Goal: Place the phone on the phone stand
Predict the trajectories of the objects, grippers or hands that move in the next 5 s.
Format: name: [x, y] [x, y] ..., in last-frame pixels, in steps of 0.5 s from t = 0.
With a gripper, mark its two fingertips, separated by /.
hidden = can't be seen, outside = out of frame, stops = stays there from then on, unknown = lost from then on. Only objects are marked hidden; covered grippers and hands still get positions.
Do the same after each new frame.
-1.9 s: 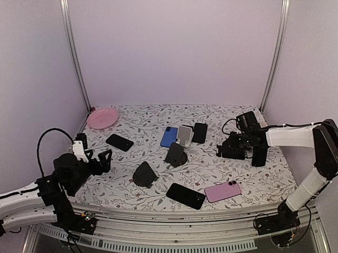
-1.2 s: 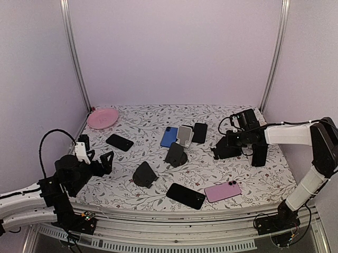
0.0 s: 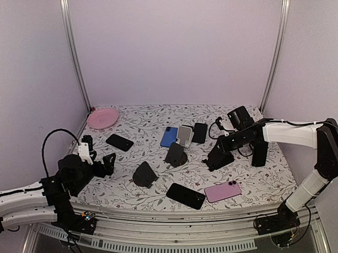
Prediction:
black folding phone stand: [219, 158] [219, 158] [219, 158] [223, 157] [228, 157] stops
robot's right gripper: [215, 148]/[219, 147] [203, 146]/[214, 144] [197, 156]/[208, 154] [207, 159]/[219, 157] [218, 155]/[230, 154] [224, 144]/[241, 147] [231, 133]/[247, 141] [237, 121]/[250, 131] [220, 134]/[237, 144] [219, 144]/[237, 154] [224, 146]/[240, 157]

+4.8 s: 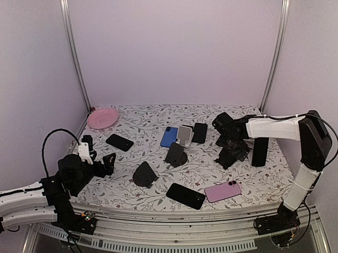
black folding phone stand: [229, 156] [229, 156] [229, 156] [225, 153] [223, 158] stops
robot's right gripper: [224, 144]/[241, 156] [222, 146]/[236, 155] [224, 147]/[237, 151] [219, 148]/[232, 147] [214, 154]/[228, 149] [213, 155]/[231, 149] [222, 132]/[242, 131] [212, 151]/[228, 151] [198, 161]/[212, 162] [200, 157]/[216, 160] [204, 157]/[221, 160]

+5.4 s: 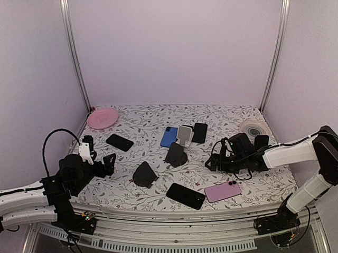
black phone: [186, 196] [186, 196] [186, 196] [186, 196] [186, 196] [183, 197] [176, 201] [173, 202] [173, 202] [173, 202] [174, 200]
pink phone: [223, 191] [223, 191] [223, 191] [223, 191] [223, 191] [216, 189] [196, 183] [188, 179] [187, 179] [188, 179] [190, 177]
robot's left gripper: [97, 153]/[115, 155] [97, 153]/[115, 155] [97, 153]/[115, 155] [97, 153]/[115, 155] [97, 153]/[115, 155] [97, 153]/[115, 155] [96, 152]/[114, 154] [96, 152]/[115, 154] [99, 154]/[117, 156] [104, 154]/[121, 155] [117, 162]/[132, 163]
robot's right gripper: [206, 164]/[223, 167] [212, 166]/[230, 168] [217, 163]/[235, 166] [219, 168]/[236, 171] [226, 172]/[242, 179] [218, 186]/[234, 194] [188, 176]/[206, 182] [182, 196]/[203, 191] [164, 209]/[184, 197] [163, 209]/[180, 196] [163, 207]/[179, 194]

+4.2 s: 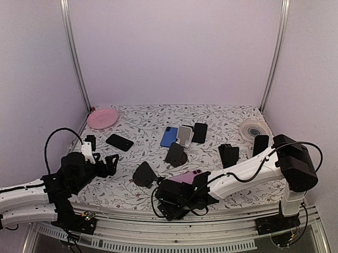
black phone: [173, 202] [174, 201] [175, 199] [176, 198] [183, 194] [186, 191] [188, 190] [188, 190] [190, 189] [193, 188] [195, 186]
pink phone: [186, 179] [189, 178] [191, 177] [194, 176] [197, 173] stops
dark round-base phone stand: [145, 175] [145, 175] [145, 175] [145, 175] [147, 175] [152, 176] [157, 178] [157, 178] [159, 178] [162, 178] [163, 177]
robot's left gripper: [100, 155]/[118, 156] [110, 157]/[126, 158] [122, 167]/[135, 167] [131, 174]/[143, 172] [144, 180]/[156, 176] [158, 179]/[168, 174] [168, 180]/[177, 176] [169, 182]/[178, 178] [175, 185]/[183, 181] [180, 183]/[186, 179] [182, 179]/[188, 176]
robot's right gripper: [163, 210]/[181, 196] [163, 209]/[179, 196] [165, 200]/[180, 189] [166, 198]/[180, 189] [176, 193]/[190, 186] [177, 189]/[191, 184] [179, 188]/[192, 183] [180, 187]/[193, 183] [182, 187]/[195, 183] [183, 186]/[196, 183] [184, 184]/[198, 181]

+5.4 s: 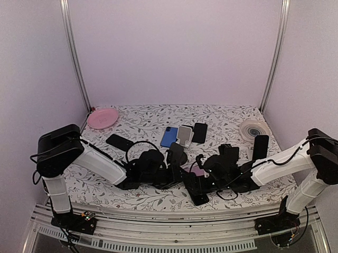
black phone: [195, 188] [197, 187] [200, 187] [201, 188] [196, 180] [186, 157] [178, 148] [178, 151] [177, 159] [177, 162] [177, 162]
robot's left gripper: [183, 179]/[190, 175] [187, 178]/[195, 175] [189, 178]/[196, 175] [194, 177]/[195, 176] [192, 169]/[193, 169] [182, 143]/[182, 143] [171, 134]/[173, 135] [178, 156]/[179, 157] [186, 173]/[186, 174] stops
robot's right gripper: [187, 186]/[200, 183] [190, 184]/[203, 183] [192, 183]/[204, 182] [192, 183]/[205, 182] [189, 178]/[205, 177] [194, 165]/[207, 164] [196, 156]/[204, 160] [205, 144]/[207, 154] [196, 156]/[199, 164] [194, 160]/[195, 166] [189, 168]/[190, 169]

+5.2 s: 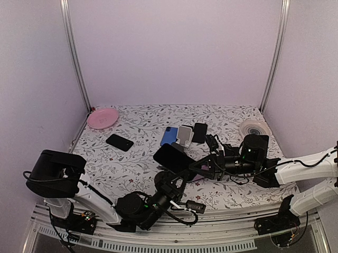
black phone: [176, 162] [184, 157] [194, 146] [196, 143] [191, 139] [190, 138] [187, 137] [186, 137] [187, 141] [191, 152] [195, 157]
robot's left gripper: [188, 172]/[188, 173] [183, 161]/[186, 175] [168, 148]/[187, 171] [152, 143]/[171, 156] [169, 159]/[176, 163] [180, 160]/[184, 163] [189, 159]/[190, 160] [191, 159]/[191, 160] [187, 162]/[188, 163] [186, 170]/[187, 171] [187, 176]/[188, 176]
robot's right gripper: [189, 168]/[190, 169] [197, 165]/[197, 165] [205, 154]/[205, 154] [206, 153]/[206, 153] [202, 150]/[202, 150] [199, 150]/[199, 150] [198, 150]/[198, 150] [195, 152]/[195, 152] [203, 148]/[203, 148] [194, 143]/[208, 145] [188, 150]/[206, 150]

